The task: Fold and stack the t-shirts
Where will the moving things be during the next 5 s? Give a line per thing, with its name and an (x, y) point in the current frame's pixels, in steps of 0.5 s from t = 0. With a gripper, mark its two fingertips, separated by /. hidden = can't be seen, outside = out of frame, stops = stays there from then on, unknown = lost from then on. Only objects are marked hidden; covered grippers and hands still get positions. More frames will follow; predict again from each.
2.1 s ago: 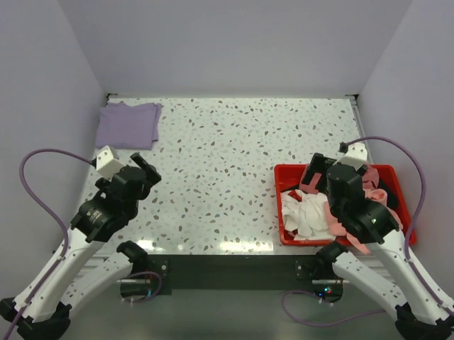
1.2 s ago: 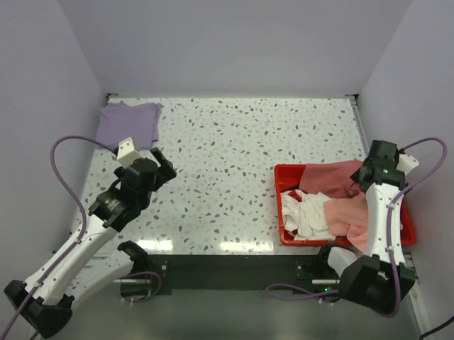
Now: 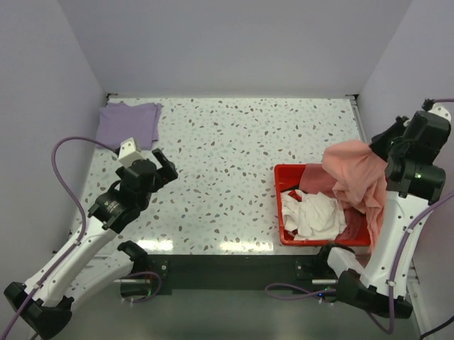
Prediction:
salmon pink t-shirt: (360, 186) (300, 163) (210, 149) (192, 166) (195, 167) (195, 167) (195, 167) (194, 167) (190, 156) (183, 138) (179, 142)
robot's left gripper: (149, 175)/(173, 164) (146, 178)/(169, 166) (138, 184)/(161, 170) (142, 188)/(165, 175) (147, 181)/(168, 167) (162, 175)/(175, 165) (170, 167)/(170, 167) (161, 153)/(161, 153) (140, 124)/(140, 124) (70, 83)/(70, 83) (42, 75)/(42, 75)
robot's right gripper: (376, 138)/(377, 139) (298, 81)/(299, 81) (211, 118)/(212, 117) (216, 158)/(217, 157) (232, 165)/(255, 157) (220, 205)/(239, 193) (213, 210)/(230, 197) (217, 195)/(222, 192) (238, 154)/(239, 154) (286, 111)/(287, 110) (306, 103)/(307, 102)

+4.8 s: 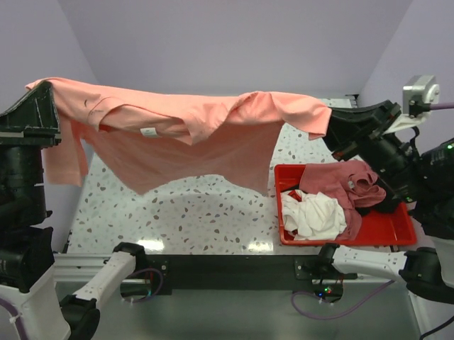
salmon pink t-shirt: (177, 132) (181, 153) (191, 97) (191, 123) (187, 174) (186, 186) (186, 186) (185, 188) (182, 197) (181, 201) (181, 202)
robot's left gripper: (45, 78)/(45, 78) (77, 58)/(77, 58) (116, 27)/(116, 27) (103, 98)/(104, 97) (100, 181)/(118, 161) (115, 178)/(132, 159) (129, 197)/(144, 178) (127, 202)/(141, 184) (113, 196)/(126, 176) (107, 189)/(120, 169) (89, 168)/(101, 147)
robot's right gripper: (306, 104)/(307, 104) (274, 92)/(275, 92) (267, 48)/(268, 48) (266, 130)/(266, 129) (240, 215)/(255, 199) (234, 194)/(252, 179) (215, 159)/(235, 149) (221, 171)/(241, 163) (220, 211)/(240, 200) (203, 215)/(223, 200) (219, 123)/(242, 118)

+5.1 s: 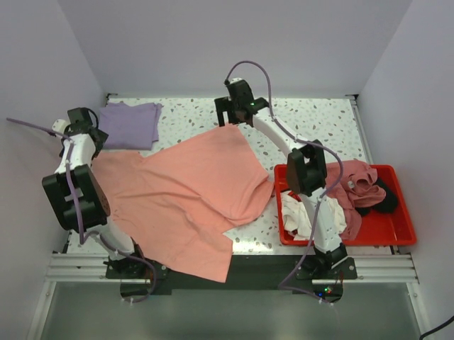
salmon pink t-shirt: (181, 202) (181, 202) (181, 202) (180, 201) (180, 201) (179, 193) (181, 162) (171, 124) (160, 151) (176, 168) (192, 174)
robot's left gripper: (88, 165)/(99, 144) (91, 167)/(98, 154) (90, 166)/(95, 155) (96, 161)/(96, 161) (96, 163)/(96, 163) (85, 139)/(85, 139) (81, 105)/(81, 105) outside outside (40, 35)/(40, 35) (131, 104)/(131, 104)
robot's right gripper: (221, 122)/(243, 117) (225, 116)/(246, 112) (221, 122)/(240, 118) (222, 122)/(235, 118) (231, 124)/(231, 124) (242, 104)/(243, 103) (262, 81)/(263, 81) (311, 52)/(312, 52) (353, 70)/(354, 70) (288, 89)/(288, 89) (271, 117)/(272, 117)

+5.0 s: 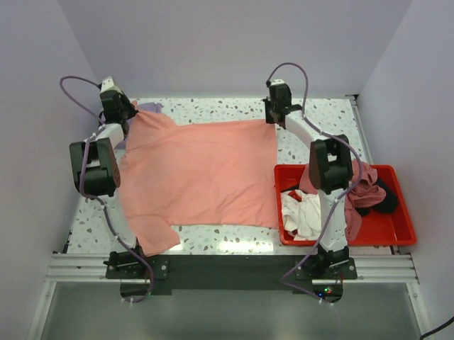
salmon pink t-shirt: (194, 175) (194, 173) (191, 174) (191, 180) (192, 188) (192, 191) stops
robot's left gripper: (133, 105)/(133, 105) (137, 97)/(137, 97) (133, 105)/(133, 105) (131, 131)/(131, 131) (119, 142)/(119, 142) (119, 171)/(119, 171) (119, 181)/(120, 181) (110, 191)/(125, 171) (118, 164)/(134, 149) (121, 153)/(133, 148) (125, 153)/(133, 150)
robot's right gripper: (271, 117)/(271, 117) (267, 109)/(267, 109) (271, 113)/(271, 113) (276, 126)/(276, 126) (277, 133)/(277, 133) (276, 144)/(277, 143) (273, 156)/(276, 155) (263, 155)/(283, 149) (237, 156)/(257, 149) (250, 150)/(271, 145) (256, 148)/(278, 144)

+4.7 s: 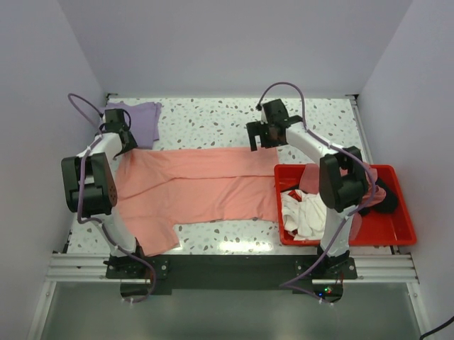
robot's left gripper: (120, 152)/(131, 147) (126, 152)/(130, 150) (122, 151)/(122, 151) (123, 151)/(123, 151) (123, 150)/(123, 150) (119, 148)/(119, 148) (106, 154)/(123, 141) (101, 147)/(119, 131) (144, 170)/(163, 159) (145, 171)/(164, 161) (148, 174)/(167, 165)
robot's right gripper: (253, 149)/(274, 145) (257, 147)/(279, 144) (262, 149)/(283, 147) (268, 146)/(282, 145) (271, 148)/(272, 148) (275, 146)/(275, 146) (268, 138)/(285, 140) (259, 133)/(280, 132) (251, 171)/(273, 166) (252, 170)/(273, 164) (254, 169)/(275, 163)

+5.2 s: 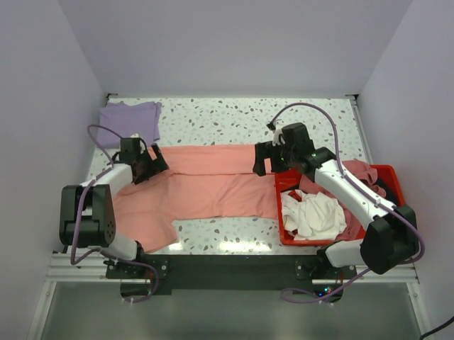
robot's left gripper: (149, 177)/(168, 167) (152, 185)/(172, 175) (140, 169)/(161, 157) (144, 172)/(155, 166) (151, 172)/(151, 172) (154, 180)/(154, 180) (157, 191)/(157, 191) (151, 198)/(171, 186) (148, 199)/(170, 185) (147, 209)/(167, 194) (138, 202)/(155, 185)
robot's right gripper: (254, 170)/(275, 164) (254, 170)/(275, 165) (254, 172)/(276, 166) (257, 171)/(279, 166) (258, 173)/(280, 167) (258, 173)/(280, 167) (258, 174)/(280, 168) (258, 175)/(281, 169) (254, 178)/(275, 171) (245, 185)/(265, 177) (243, 186)/(264, 179)

